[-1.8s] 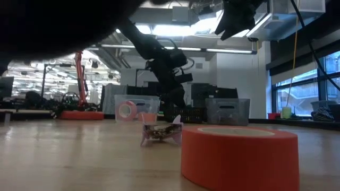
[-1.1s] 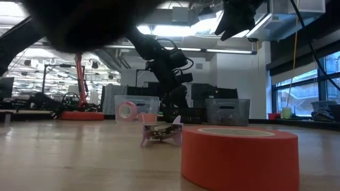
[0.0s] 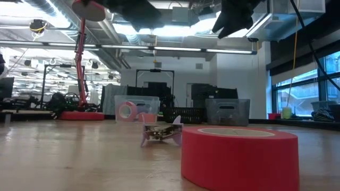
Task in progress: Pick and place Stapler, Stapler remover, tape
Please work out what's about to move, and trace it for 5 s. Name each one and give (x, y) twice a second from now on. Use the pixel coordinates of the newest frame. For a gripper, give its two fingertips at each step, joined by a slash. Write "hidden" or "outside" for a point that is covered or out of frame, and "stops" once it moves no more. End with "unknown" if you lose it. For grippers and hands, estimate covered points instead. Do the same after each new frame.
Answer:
robot's left gripper: (164, 27)/(162, 19) (141, 14)/(133, 1) (130, 24)/(122, 10) (132, 28)/(127, 16) (132, 29)/(127, 18) stops
robot's right gripper: (214, 33)/(220, 39) (242, 12)/(237, 32) (256, 1)/(237, 32) (210, 39)/(206, 72) (175, 76)/(188, 113) (177, 107)/(189, 131) (177, 108)/(187, 128) (176, 112)/(186, 130) (175, 111)/(186, 129) (176, 112)/(188, 130) (178, 114)/(186, 126)

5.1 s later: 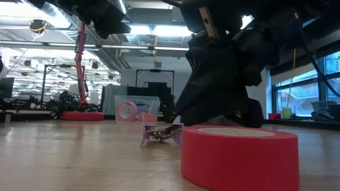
purple staple remover: (162, 132) (146, 129) (133, 129) (121, 129) (116, 129) (114, 130) (110, 130) (110, 130) (110, 130) (102, 129) (86, 128)
robot's left gripper: (131, 32)/(125, 20) (130, 33)/(125, 22) (129, 35)/(124, 24) (129, 35)/(124, 24) (129, 35)/(124, 24) (129, 35)/(124, 24) (129, 35)/(123, 24) stops
robot's right gripper: (176, 112)/(183, 124) (161, 133)/(169, 143) (152, 123)/(153, 123) (141, 109)/(148, 119) (137, 107)/(145, 117) (136, 110)/(144, 120) (133, 115)/(137, 119) (134, 115)/(139, 121) (129, 109)/(143, 126) (125, 105)/(137, 121) (107, 126)/(118, 136)

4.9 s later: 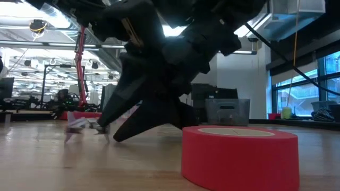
purple staple remover: (87, 128) (83, 127) (82, 126) (82, 126) (82, 126) (82, 126) (109, 113) (163, 56) (191, 39) (196, 39) (200, 36)
robot's left gripper: (128, 36)/(123, 25) (126, 39)/(120, 29) (116, 67)/(111, 59) (83, 111)/(89, 98) (73, 122)/(87, 102) (72, 136)/(89, 119) (90, 126)/(91, 124) (174, 59)/(174, 58) (195, 37)/(195, 35) (202, 43)/(202, 42) (202, 41)/(202, 40)
robot's right gripper: (102, 123)/(116, 137) (111, 118)/(112, 118) (136, 83)/(137, 84) (207, 60)/(209, 61) (224, 75)/(228, 77) (226, 76)/(229, 78) (225, 76)/(228, 77) (220, 59)/(223, 63) (200, 26)/(202, 33) (200, 31)/(202, 38) (201, 39)/(201, 39)

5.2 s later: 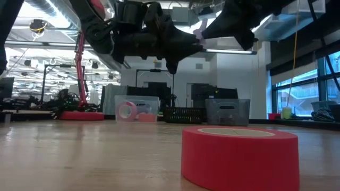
purple staple remover: (201, 34) (223, 54) (229, 93) (228, 112) (227, 115) (227, 118) stops
red tape roll: (240, 158) (240, 158) (240, 158) (240, 158) (240, 158) (240, 158) (240, 158) (240, 158) (227, 142) (200, 104) (179, 68)
robot's left gripper: (203, 46)/(202, 40) (194, 59)/(195, 46) (197, 55)/(197, 41) (196, 55)/(197, 40) (197, 52)/(195, 38) (199, 62)/(196, 50) (196, 74)/(199, 55) (223, 108)/(231, 81) (207, 158)/(214, 152) (202, 153)/(202, 153) (181, 54)/(181, 54)
robot's right gripper: (202, 38)/(202, 38) (237, 54)/(237, 54) (228, 90)/(228, 90) (224, 110)/(224, 111) (216, 79)/(220, 81) (229, 55)/(232, 60) (227, 67)/(230, 71) (222, 62)/(225, 66) stops

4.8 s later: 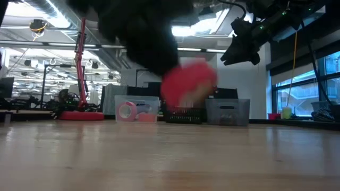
red tape roll: (189, 84) (164, 45) (139, 79) (137, 91) (134, 102) (132, 111) stops
robot's left gripper: (191, 99)/(191, 99) (166, 44)/(166, 45) (139, 79)/(140, 79) (134, 108)/(135, 108) (136, 103)/(139, 104) (150, 43)/(151, 37) (92, 16)/(86, 5) (87, 50)/(84, 41) (88, 62)/(87, 57) stops
robot's right gripper: (221, 61)/(224, 65) (220, 60)/(224, 64) (219, 59)/(223, 63) (217, 55)/(220, 60) (217, 56)/(221, 60) (217, 48)/(219, 52) (267, 24)/(264, 32) (273, 39)/(272, 40) (269, 46)/(269, 46) (268, 46)/(266, 47) (268, 46)/(266, 47)

